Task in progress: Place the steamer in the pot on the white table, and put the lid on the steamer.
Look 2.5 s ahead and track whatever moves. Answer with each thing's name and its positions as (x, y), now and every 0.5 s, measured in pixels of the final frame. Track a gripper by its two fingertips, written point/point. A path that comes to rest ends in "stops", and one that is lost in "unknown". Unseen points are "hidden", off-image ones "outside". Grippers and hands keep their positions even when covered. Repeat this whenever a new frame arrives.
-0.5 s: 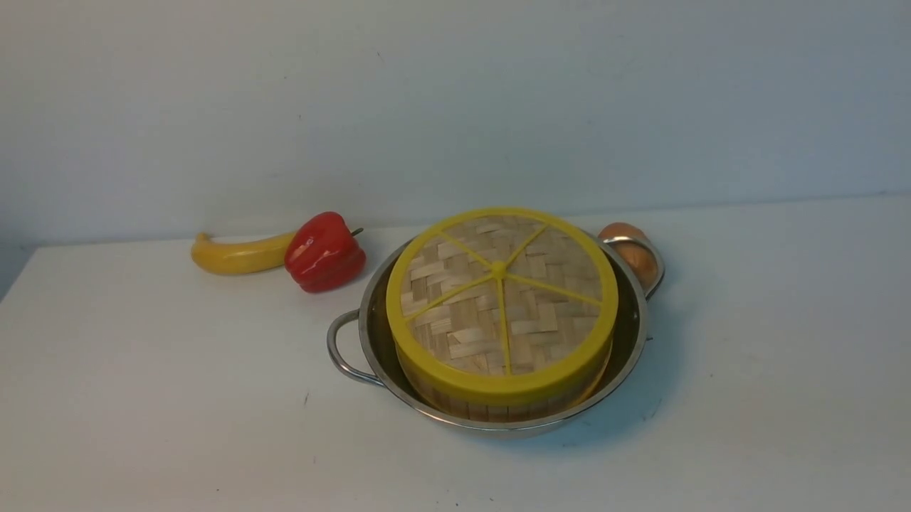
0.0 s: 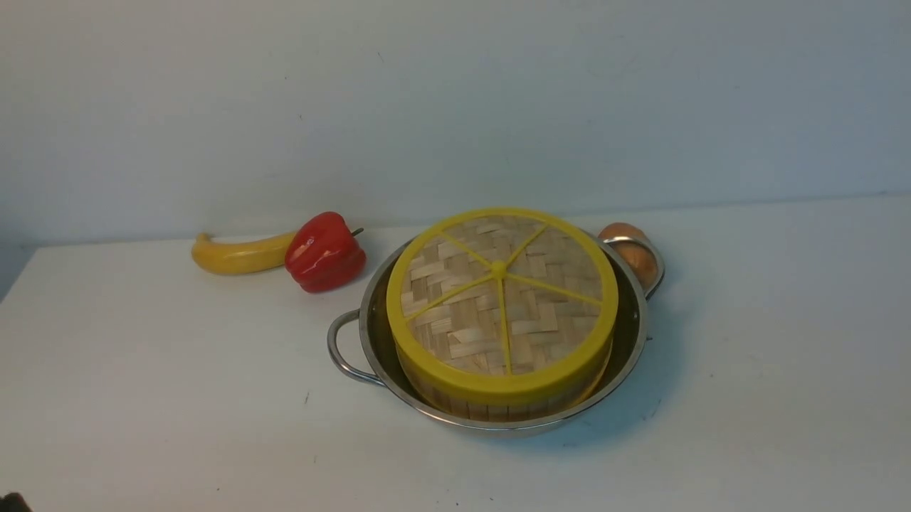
robot's left gripper: (4, 507)/(13, 506) outside stops

